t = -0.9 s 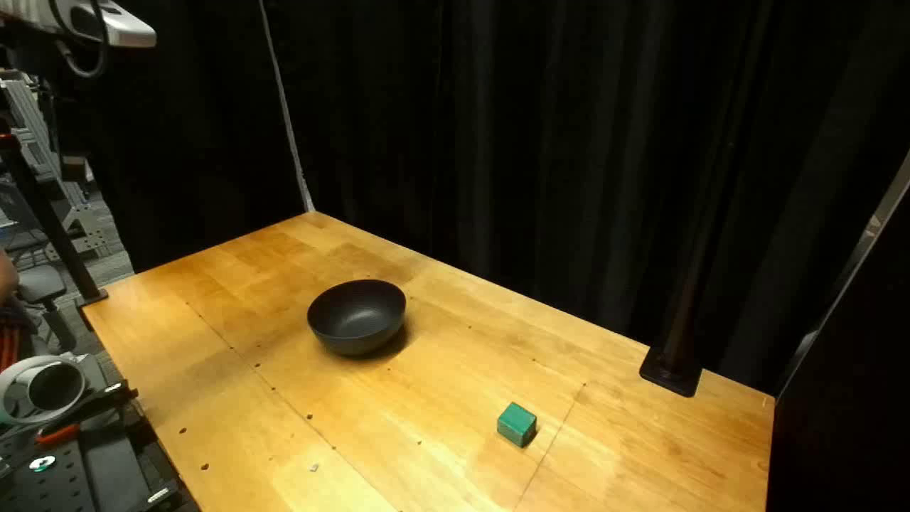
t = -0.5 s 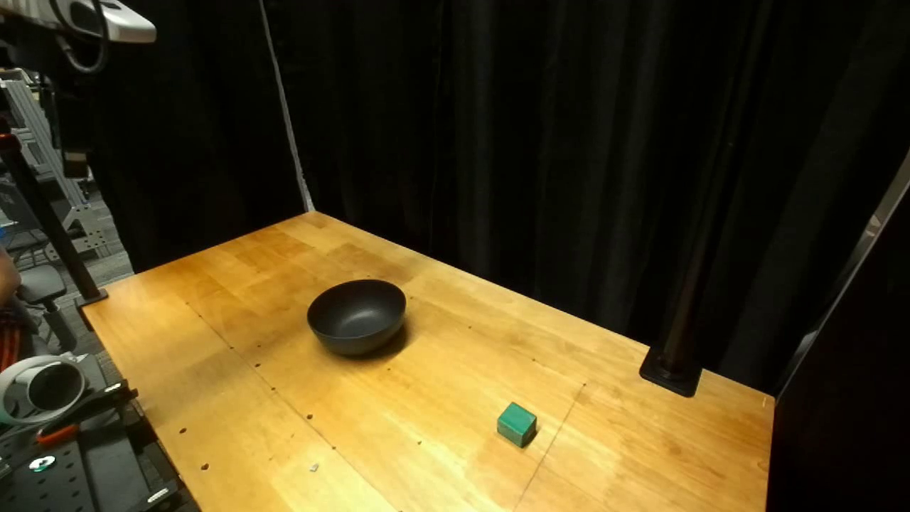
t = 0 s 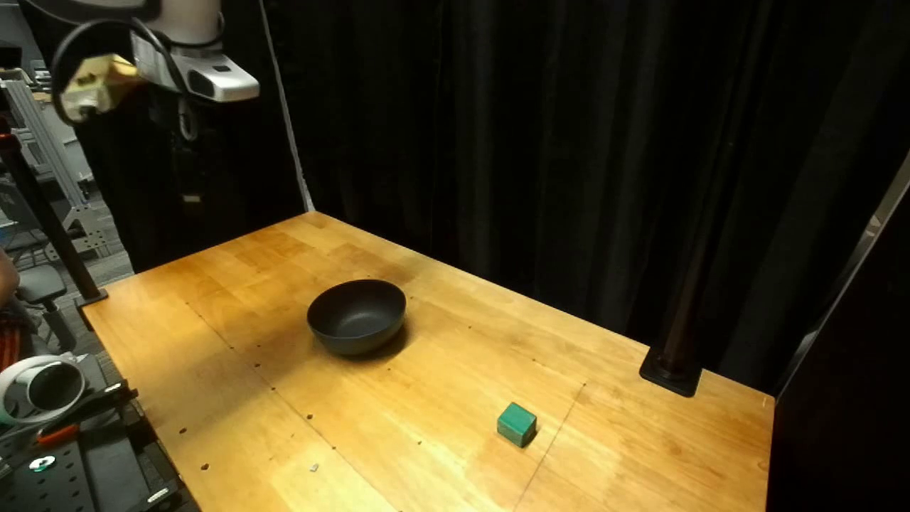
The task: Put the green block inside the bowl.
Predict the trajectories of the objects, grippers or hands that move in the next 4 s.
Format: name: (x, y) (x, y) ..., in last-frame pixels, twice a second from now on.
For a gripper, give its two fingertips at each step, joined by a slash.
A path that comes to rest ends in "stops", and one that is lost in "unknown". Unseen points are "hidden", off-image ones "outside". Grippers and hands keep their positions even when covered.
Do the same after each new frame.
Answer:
green block: (516, 424) (516, 424) (516, 424) (516, 424) (517, 425) (518, 426) (487, 400) (427, 350) (367, 301)
robot gripper: (193, 212)/(200, 186) (330, 261)/(342, 230) (434, 304)/(455, 269) (489, 348)/(518, 314) (494, 382)/(523, 351) (500, 416)/(528, 388) (472, 406)/(498, 382) (416, 358)/(437, 338) (359, 309)/(376, 293)

